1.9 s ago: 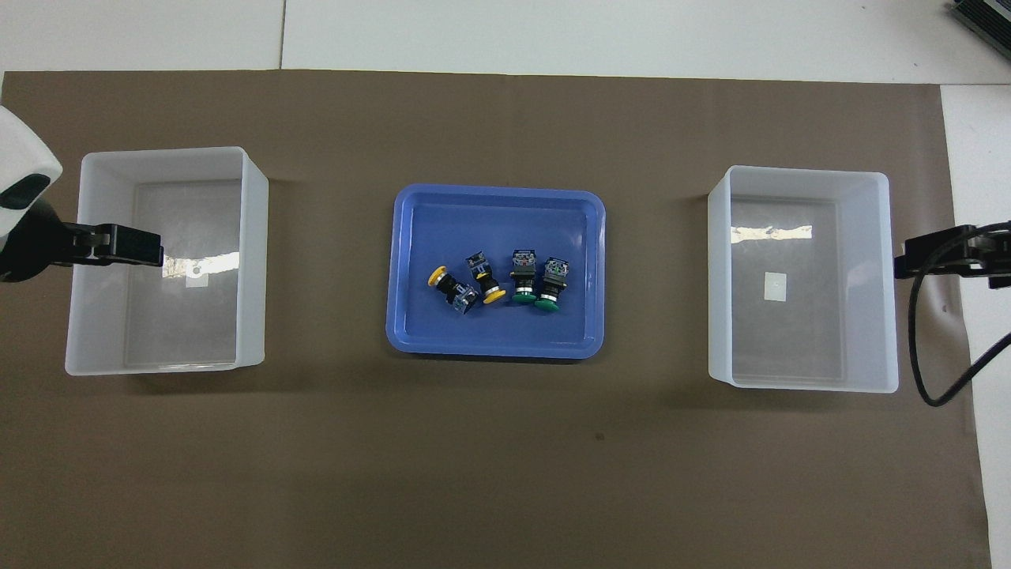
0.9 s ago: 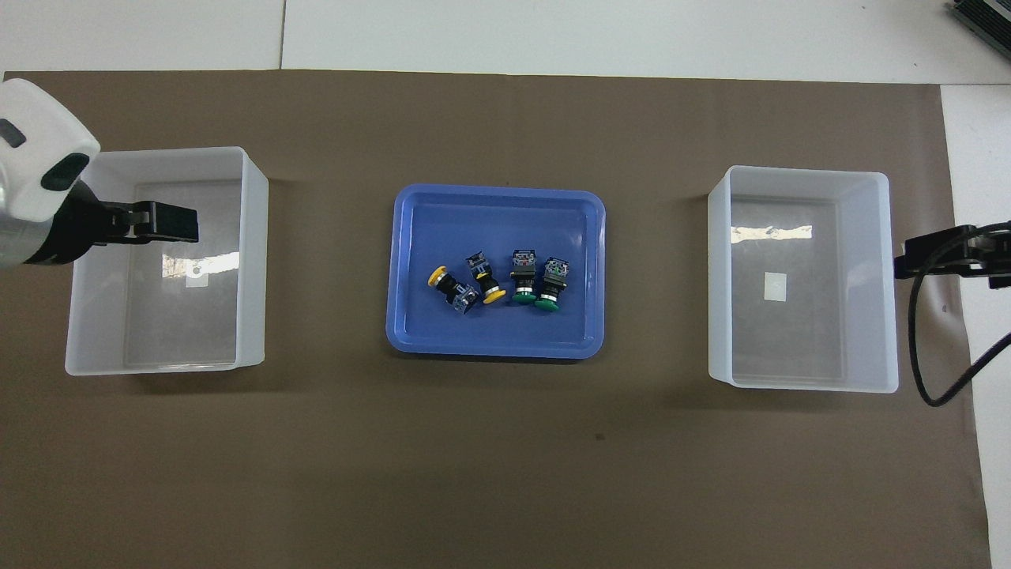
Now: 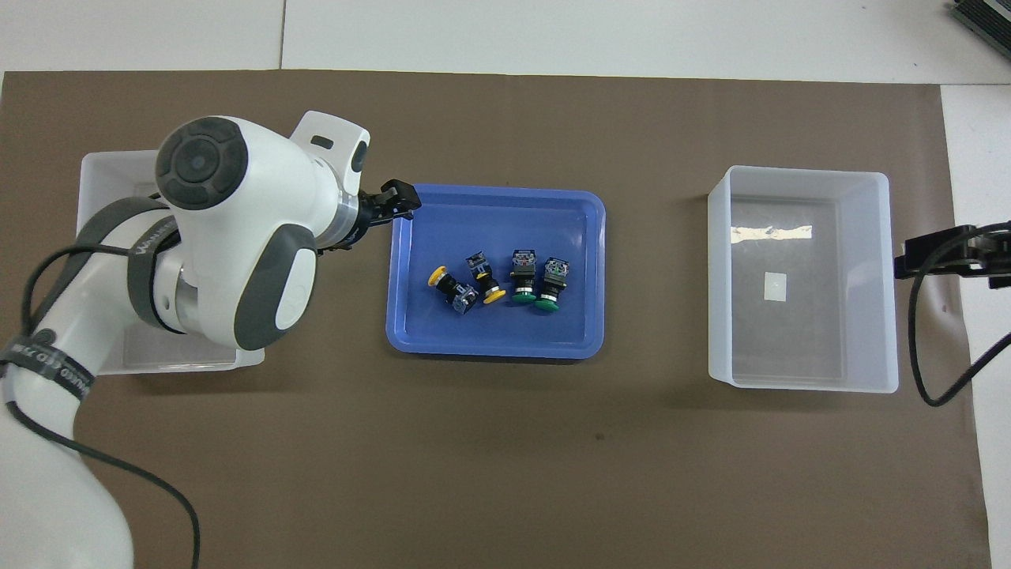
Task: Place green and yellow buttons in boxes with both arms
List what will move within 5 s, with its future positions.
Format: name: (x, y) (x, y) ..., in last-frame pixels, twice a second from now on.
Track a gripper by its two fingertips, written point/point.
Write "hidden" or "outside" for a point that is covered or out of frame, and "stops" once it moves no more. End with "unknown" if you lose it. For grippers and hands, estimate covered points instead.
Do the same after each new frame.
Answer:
yellow push button: (452, 289) (452, 289) (452, 289) (452, 289) (451, 277) (369, 238) (224, 226) (189, 256) (206, 274) stops
robot's left gripper: (402, 210)/(345, 238) (461, 235)/(418, 271) (461, 250)/(424, 286) (453, 263)/(436, 280) (453, 258)/(436, 275) (394, 207)/(373, 224) (229, 199)/(202, 207) (189, 234)/(164, 238) (220, 256)/(197, 259) (224, 244)/(180, 249) (226, 190)/(175, 196)
robot's right gripper: (992, 275)/(903, 267) (992, 275)/(903, 267) (992, 275)/(903, 267) (992, 275)/(903, 267) (992, 275)/(903, 267) (992, 275)/(903, 267) (992, 275)/(903, 267) (992, 275)/(903, 267) (910, 253)/(826, 247) (675, 237)/(608, 221) (595, 249)/(541, 236)

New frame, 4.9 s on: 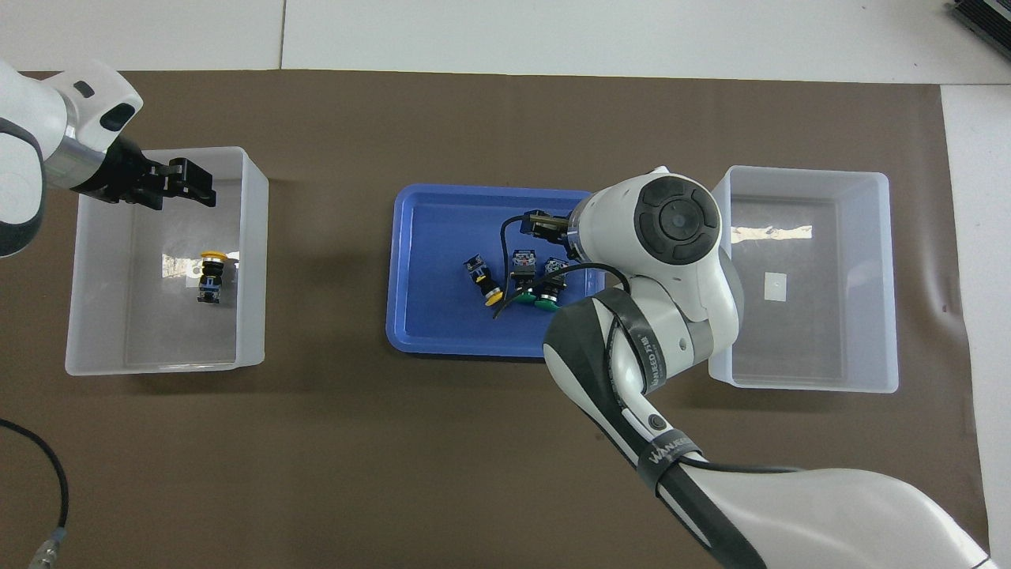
yellow push button: (485, 280) (485, 280) (485, 280) (485, 280) (485, 280) (485, 280) (488, 280) (485, 286) (470, 269) (363, 203) (248, 197)
green push button: (551, 284) (551, 284) (551, 284) (551, 284) (551, 284) (551, 284) (551, 284) (551, 284) (551, 284) (551, 284) (570, 272)
robot's left gripper: (207, 197)/(156, 200) (355, 180)/(308, 199) (382, 190)/(342, 210) (420, 205)/(382, 226) (453, 217)/(419, 240) (480, 241)/(446, 263) (495, 272)/(462, 291) (492, 280)/(476, 290) (479, 261)/(463, 271) (380, 195)/(362, 207) (220, 196)/(200, 203)
robot's right gripper: (597, 243)/(541, 229) (583, 277)/(536, 267) (578, 278)/(536, 269) (576, 274)/(535, 264) (575, 277)/(535, 263) (577, 277)/(537, 261) (588, 274)/(543, 253) (584, 282)/(544, 263) (581, 284)/(546, 268) (577, 286)/(542, 271) (563, 285)/(542, 276)

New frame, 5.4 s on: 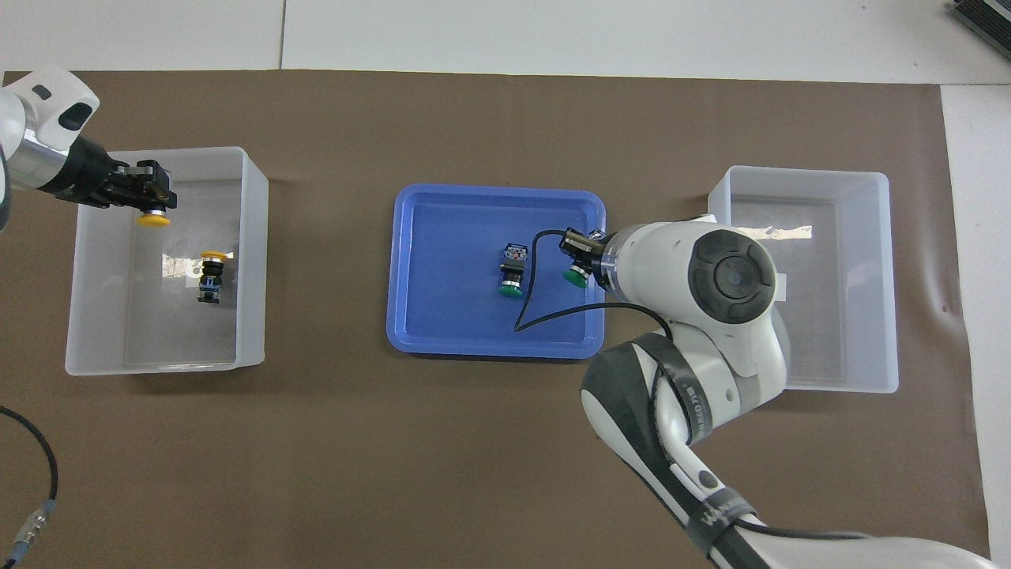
yellow push button: (152, 196) (156, 210) (147, 228) (165, 243) stops
green push button: (586, 261) (666, 238) (809, 242) (811, 275) (779, 277) (779, 277) hidden (779, 277) stops
robot's left gripper: (167, 199)/(147, 202) (156, 223)/(137, 223) (171, 244)/(153, 243) (183, 244)/(157, 242) (147, 219)/(95, 215) (110, 218)/(43, 216) (96, 227)/(18, 225) (142, 271)/(67, 270) (171, 280)/(86, 280) (153, 275)/(67, 277) (144, 231)/(58, 234)
robot's right gripper: (601, 263)/(579, 252) (773, 231)/(748, 222) (840, 269)/(815, 266) (800, 272)/(773, 268) (813, 244)/(758, 238) (719, 221)/(659, 212) (580, 246)/(521, 236) (543, 252)/(488, 244) (541, 261)/(489, 252) (541, 268)/(493, 260) (528, 268)/(505, 263)

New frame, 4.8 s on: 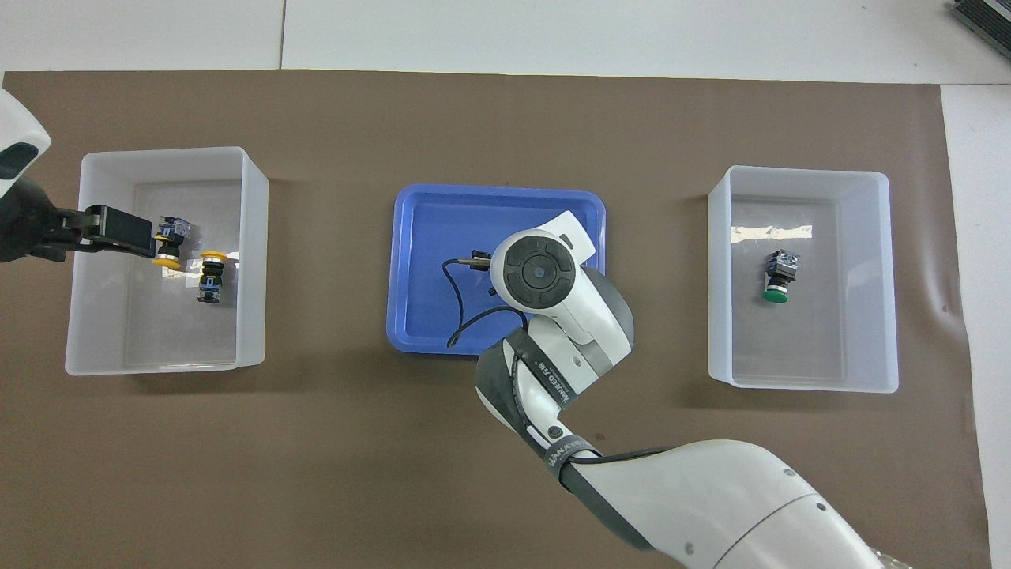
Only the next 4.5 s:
green push button: hidden hidden (690, 220) (746, 232) (771, 273) (773, 295) stops
robot's right gripper: (532, 268)/(502, 263) (537, 260)/(513, 254) (702, 218)/(673, 209) (798, 241)/(770, 238) (773, 282)/(748, 280) (780, 287)/(755, 286) (812, 279)/(758, 276) (884, 236)/(814, 229) (983, 253)/(896, 241) outside/(931, 272)

